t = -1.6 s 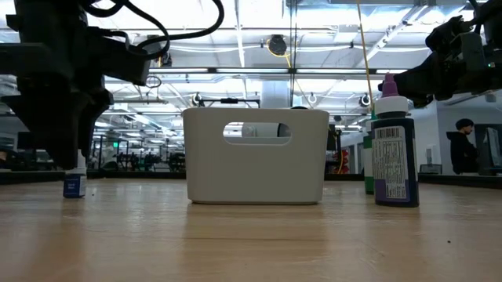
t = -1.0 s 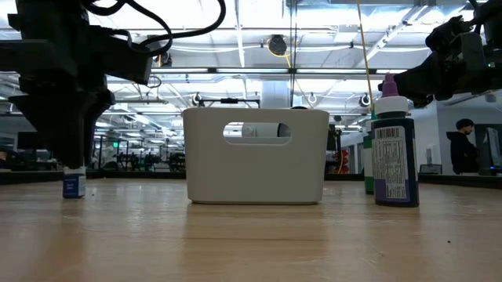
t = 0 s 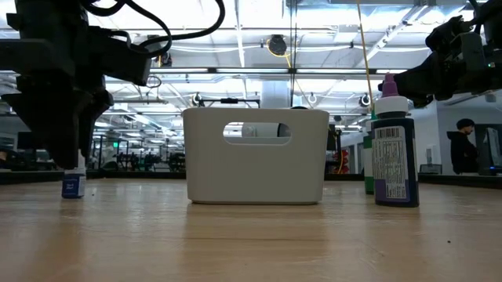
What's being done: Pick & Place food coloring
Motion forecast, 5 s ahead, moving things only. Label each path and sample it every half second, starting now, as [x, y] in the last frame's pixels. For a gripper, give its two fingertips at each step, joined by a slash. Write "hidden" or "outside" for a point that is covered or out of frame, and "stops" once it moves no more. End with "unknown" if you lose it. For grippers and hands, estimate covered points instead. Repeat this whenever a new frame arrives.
robot's left gripper: [83, 168]/[72, 171] [84, 168]/[72, 171] [83, 168]/[70, 171] [77, 178]/[67, 182] [80, 177]/[70, 182] [85, 177]/[77, 181] [86, 179]/[81, 180] [87, 178]/[77, 182] [81, 180]/[70, 182] [78, 180]/[67, 183] [75, 180]/[64, 183]

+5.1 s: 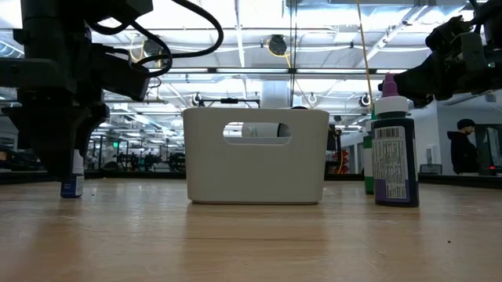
small blue food coloring bottle: [72, 175] [74, 175] [132, 119] [210, 98] hidden hidden hidden hidden hidden hidden hidden
robot's left gripper: [76, 180]/[64, 183] [75, 180]/[69, 182] [121, 132]/[118, 132] [220, 91]/[220, 91] [231, 140]/[230, 140] [241, 149]/[240, 149] [241, 174]/[240, 174] [242, 175]/[240, 176] [246, 154]/[245, 153] [165, 90]/[162, 84] [49, 96]/[41, 88]

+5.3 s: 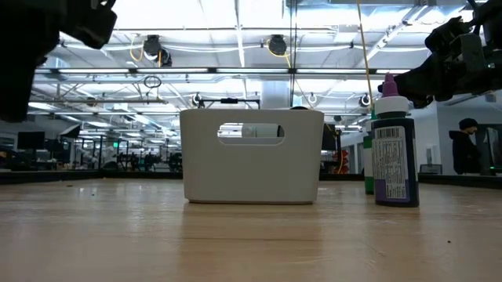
small orange food coloring bottle: hidden hidden hidden hidden hidden hidden hidden hidden [170, 73] [211, 123] hidden
robot's left gripper: [12, 123]/[14, 123] outside/[1, 146] outside outside outside outside outside outside/[1, 176] [182, 64]/[183, 61] [226, 121]/[226, 120] [235, 148]/[235, 147]

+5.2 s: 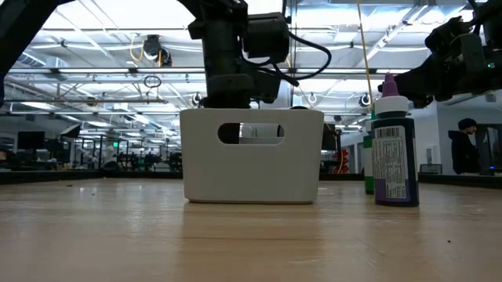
white plastic bin: [251, 156] [251, 156] [251, 156] [247, 156] [244, 156] stops
robot's left gripper: [233, 158]/[233, 157] [239, 162]/[239, 161] [232, 169]/[232, 169] [231, 174]/[232, 174] [231, 174]/[232, 174] [238, 165]/[240, 164] [219, 151]/[221, 149] [242, 78]/[244, 72] [191, 56]/[192, 49] [139, 67]/[135, 58] [124, 59]/[118, 51]

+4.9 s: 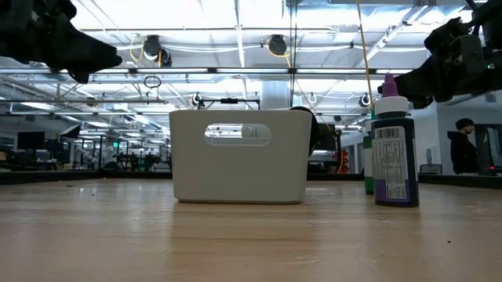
robot's left gripper: [125, 59]/[119, 50] [124, 73]/[118, 65] [129, 83]/[124, 76] [131, 90]/[127, 83] stops
robot's right gripper: [381, 86]/[379, 89] [381, 86]/[379, 89] [381, 86]/[379, 89] [380, 71]/[378, 75] [385, 25]/[382, 33] [361, 58]/[363, 67] [388, 114]/[385, 115] [386, 126]/[384, 129] [382, 140]/[380, 142] stops

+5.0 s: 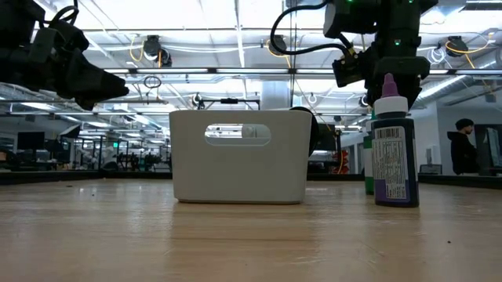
black food coloring bottle: hidden hidden hidden hidden hidden hidden [325, 97] [291, 58] [280, 63] [279, 88] [274, 100]
robot's right gripper: [384, 141]/[381, 142] [383, 141]/[381, 142] [376, 132]/[374, 135] [379, 134]/[377, 136] [376, 136]/[374, 138] [376, 137]/[375, 137] [338, 96]/[337, 96] [288, 32]/[287, 37] [280, 35]/[277, 45] [278, 57]/[274, 67] [270, 67]/[264, 78]

